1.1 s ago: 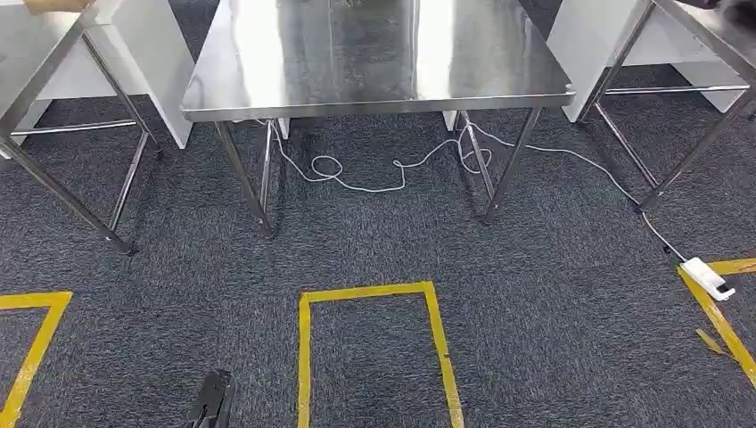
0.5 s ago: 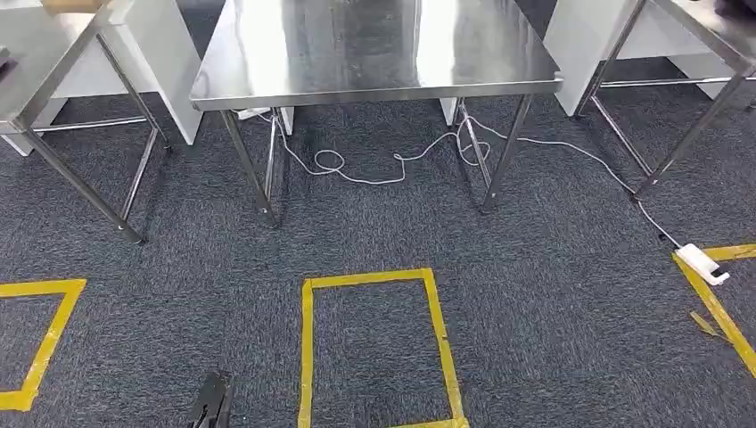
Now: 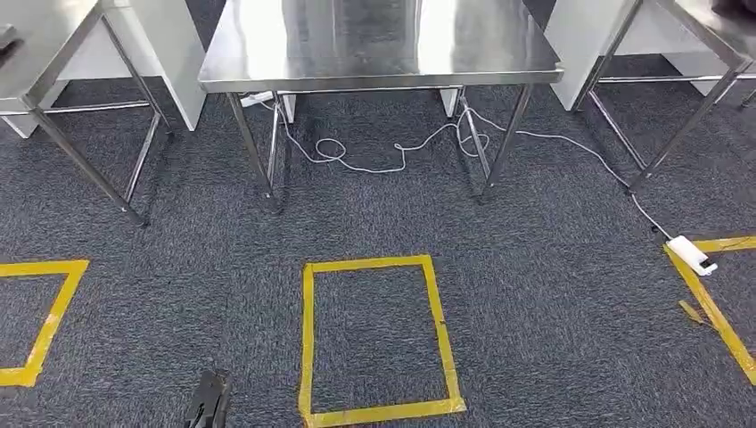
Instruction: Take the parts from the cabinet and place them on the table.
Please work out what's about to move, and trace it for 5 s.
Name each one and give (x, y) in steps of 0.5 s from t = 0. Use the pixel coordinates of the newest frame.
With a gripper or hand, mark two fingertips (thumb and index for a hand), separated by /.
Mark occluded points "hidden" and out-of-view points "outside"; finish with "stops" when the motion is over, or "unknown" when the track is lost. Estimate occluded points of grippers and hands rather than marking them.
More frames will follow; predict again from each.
left gripper: (215, 371)/(224, 374) (218, 371)/(227, 374) (216, 371)/(225, 373) (214, 370)/(224, 373) (213, 371)/(222, 373) (215, 374)/(224, 376) (214, 376)/(224, 378) (217, 377)/(226, 380) (221, 387)/(230, 389) (232, 411)/(241, 415) (232, 421)/(242, 423)
human hand on the left: outside outside outside outside outside outside outside outside (702, 186)/(694, 191) (628, 142)/(621, 147) (549, 114)/(542, 117)

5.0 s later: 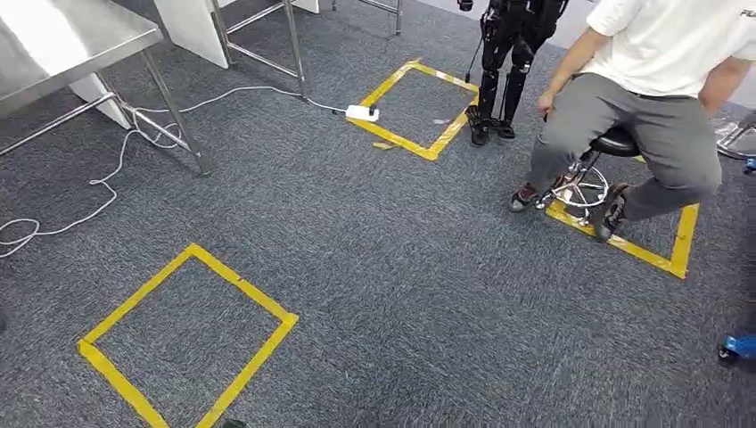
human hand on the left: (549, 114)/(542, 117) (483, 91)/(478, 93) (415, 82)/(411, 87) (354, 76)/(352, 80) outside outside outside outside outside outside outside

